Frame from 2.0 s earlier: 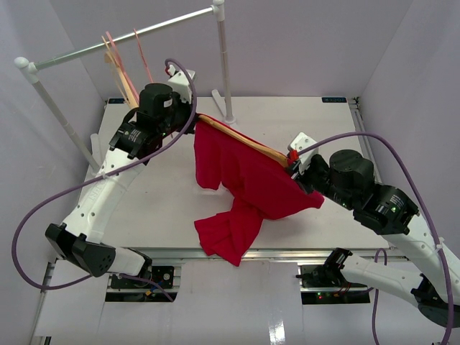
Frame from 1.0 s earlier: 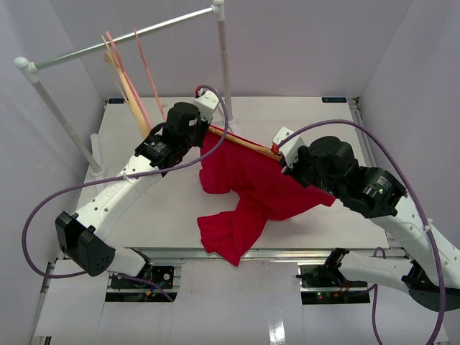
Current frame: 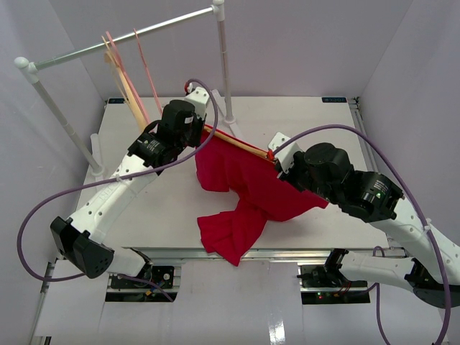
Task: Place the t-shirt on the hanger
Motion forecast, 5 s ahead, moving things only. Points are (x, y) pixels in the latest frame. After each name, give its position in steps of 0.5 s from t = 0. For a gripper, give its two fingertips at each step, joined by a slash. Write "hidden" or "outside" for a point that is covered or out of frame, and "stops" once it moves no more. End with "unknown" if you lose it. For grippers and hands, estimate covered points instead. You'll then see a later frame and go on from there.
red t-shirt: (249, 190) (249, 192) (248, 193) (245, 192) (244, 191) (244, 190) (232, 185) (228, 183) (231, 184) stops
wooden hanger with metal hook: (265, 156) (263, 156) (262, 160) (261, 161) (261, 162) (261, 162) (252, 159) (249, 156) (251, 155) (253, 152) (254, 150)
robot's left gripper: (199, 130)/(199, 130) (204, 137)/(204, 137) (199, 139)/(199, 139) (195, 127)/(195, 127) (193, 128)/(193, 128) (195, 124)/(195, 124) (186, 115)/(186, 115) (193, 109)/(193, 109) stops
robot's right gripper: (282, 168)/(284, 164) (281, 169)/(283, 165) (275, 168)/(277, 165) (277, 172)/(279, 168) (278, 174)/(280, 171) (279, 177)/(281, 173) (271, 177)/(273, 173) (275, 182)/(276, 179) (282, 177)/(283, 176) (285, 171)/(286, 170) (289, 168)/(290, 167)

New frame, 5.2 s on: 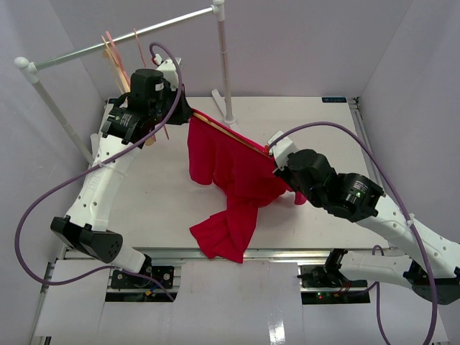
red t-shirt: (234, 181) (243, 182) (252, 189) (253, 201) (252, 209) (249, 206) (249, 206) (251, 206) (254, 214) (253, 214) (245, 213)
wooden hanger with metal hook: (254, 149) (261, 145) (273, 158) (277, 184) (272, 194) (268, 189) (268, 190) (272, 192) (275, 201) (271, 201) (265, 199)
robot's left gripper: (189, 111)/(189, 111) (199, 107)/(199, 107) (218, 129)/(218, 129) (230, 140)/(232, 141) (225, 147)/(229, 149) (246, 172)/(247, 174) (256, 179)/(258, 184) (257, 173)/(261, 182) (262, 180)/(264, 190) (265, 189)/(265, 197) (267, 198)/(267, 200)
robot's right gripper: (290, 167)/(291, 166) (297, 158)/(298, 157) (299, 158)/(300, 157) (278, 176)/(279, 175) (270, 180)/(271, 179) (264, 172)/(264, 172) (266, 173)/(267, 172) (273, 176)/(274, 175) (272, 179)/(273, 178) stops

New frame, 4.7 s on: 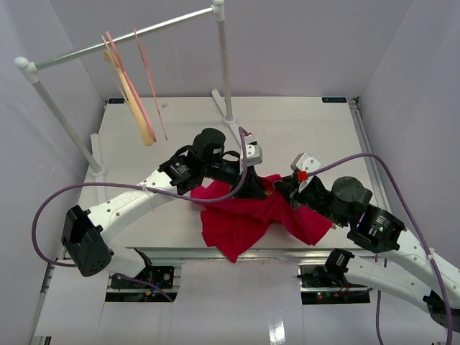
red t-shirt: (252, 213) (239, 213) (231, 214) (233, 217) (235, 219) (236, 216) (239, 206) (237, 202) (235, 204) (219, 206) (212, 207)
wooden hanger with metal hook: (269, 201) (262, 197) (255, 192) (253, 188) (253, 186) (253, 182) (251, 170) (249, 166) (249, 164) (238, 159) (231, 160)
robot's left gripper: (266, 194)/(266, 197) (266, 195)/(266, 198) (256, 186)/(257, 188) (244, 176)/(246, 178) (244, 177)/(246, 179) (240, 178)/(241, 180) (240, 178)/(242, 181) (237, 142)/(246, 158) (248, 175)/(249, 178) (231, 164)/(233, 166) (221, 166)/(222, 168)
robot's right gripper: (271, 181)/(272, 179) (273, 178)/(274, 177) (275, 176)/(277, 174) (277, 177)/(277, 177) (253, 191)/(263, 176) (254, 181)/(262, 158) (247, 184)/(247, 182) (248, 159)/(248, 156) (249, 168)/(249, 164) (265, 160)/(275, 147) (276, 151)/(285, 144)

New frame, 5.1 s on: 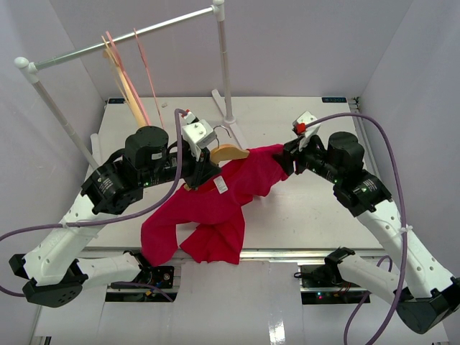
red t-shirt: (211, 207) (219, 214) (224, 214) (225, 214) (222, 204) (207, 188) (212, 171) (208, 151) (208, 136) (205, 117) (200, 109)
wooden hanger with metal hook: (230, 160) (240, 177) (247, 178) (248, 178) (230, 159) (206, 108) (207, 90) (199, 74) (197, 69) (192, 56) (181, 48)
robot's left gripper: (221, 167)/(222, 169) (232, 180)/(233, 183) (240, 183)/(241, 185) (243, 184)/(244, 186) (222, 171)/(224, 172) (203, 114)/(206, 115) (206, 101)/(208, 101) (199, 66)/(202, 66) (196, 69)/(198, 68) (186, 41)/(189, 41) (178, 44)/(181, 44)
robot's right gripper: (273, 154)/(283, 144) (262, 157)/(269, 129) (245, 147)/(248, 123) (240, 141)/(240, 140) (266, 123)/(281, 107) (316, 116)/(339, 110) (323, 138)/(346, 132) (312, 153)/(334, 146) (314, 155)/(337, 147) stops

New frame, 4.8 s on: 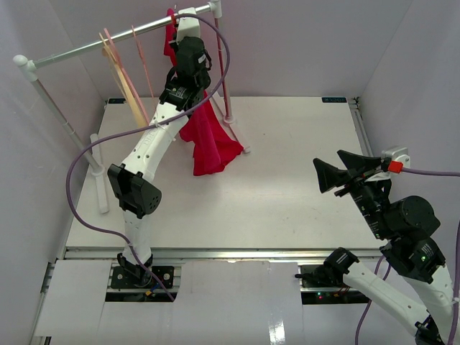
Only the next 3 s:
wooden hanger with metal hook: (185, 47) (176, 50) (178, 53) (184, 57) (189, 60) stops
robot's left gripper: (182, 44)/(184, 44) (171, 45)/(174, 44) (176, 51)/(178, 51) (186, 57)/(201, 55) (193, 63)/(214, 64) (219, 128)/(237, 137) (217, 170)/(236, 181)
robot's right gripper: (315, 157)/(337, 150) (312, 159)/(334, 150) (309, 159)/(331, 150) (310, 161)/(332, 151) (312, 164)/(338, 152) (290, 170)/(314, 164) (290, 178)/(313, 171)

